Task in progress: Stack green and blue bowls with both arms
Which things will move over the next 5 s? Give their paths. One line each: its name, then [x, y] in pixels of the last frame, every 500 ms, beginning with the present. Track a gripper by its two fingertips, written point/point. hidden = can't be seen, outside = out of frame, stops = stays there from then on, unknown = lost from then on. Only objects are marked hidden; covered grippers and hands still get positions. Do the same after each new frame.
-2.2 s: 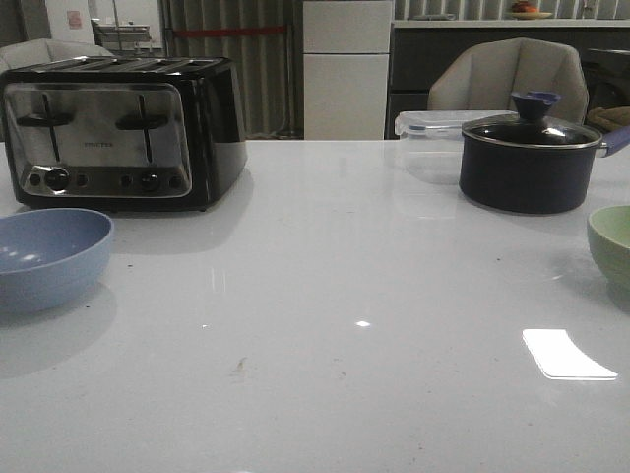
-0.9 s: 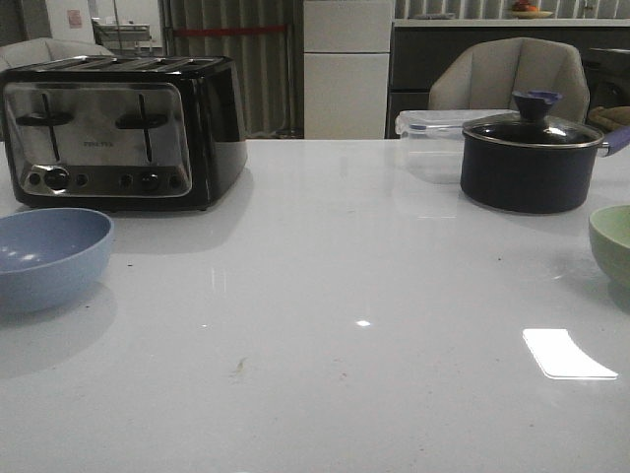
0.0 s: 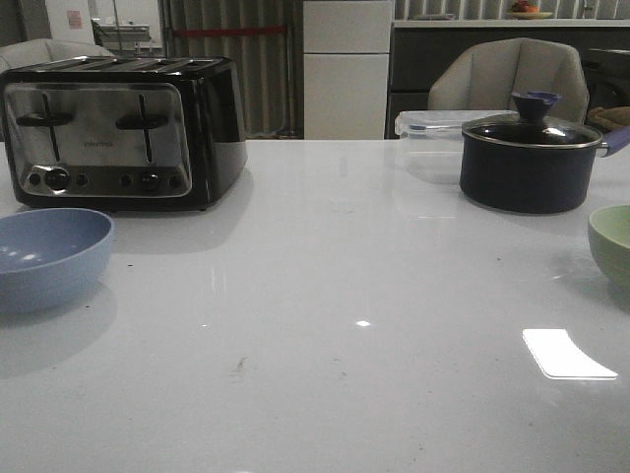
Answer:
green bowl: [626, 248] [626, 248] [626, 248] [626, 248] [626, 248] [626, 248] [624, 246] [576, 190] [443, 216] [321, 264] [339, 293]
robot's right gripper: outside outside outside outside outside outside outside outside [460, 174]/[479, 174] [373, 259]/[391, 255] [391, 279]/[408, 275]

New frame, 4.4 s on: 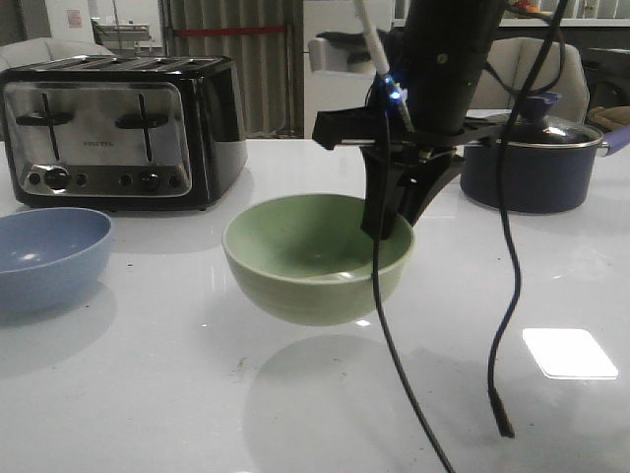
green bowl: [318, 259] [336, 287] [347, 305] stops
robot's right gripper: [374, 243]/[392, 240] [388, 277]/[405, 273] [389, 283]/[419, 274] [378, 177]/[419, 169] [530, 57]/[581, 49] outside outside stops

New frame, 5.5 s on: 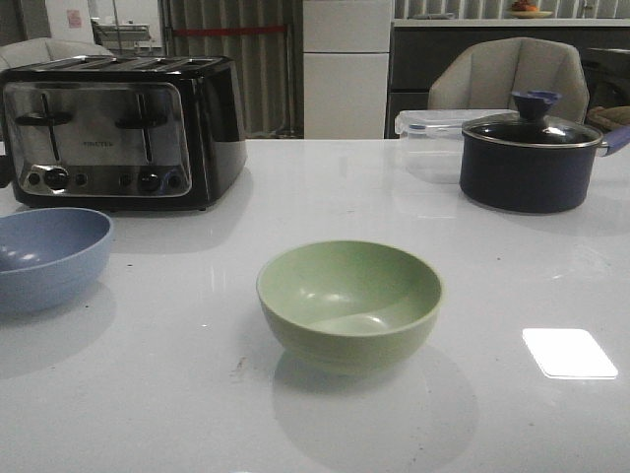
blue bowl: [41, 259] [83, 195] [184, 48] [258, 139] [332, 230] [347, 261] [347, 276] stops
robot's left gripper: outside outside [130, 71]/[141, 68] [279, 149]/[290, 149] [290, 240]/[301, 242] [292, 255]/[302, 257] [291, 254]/[325, 257] [271, 149]/[313, 151] [53, 35]/[85, 37] outside outside

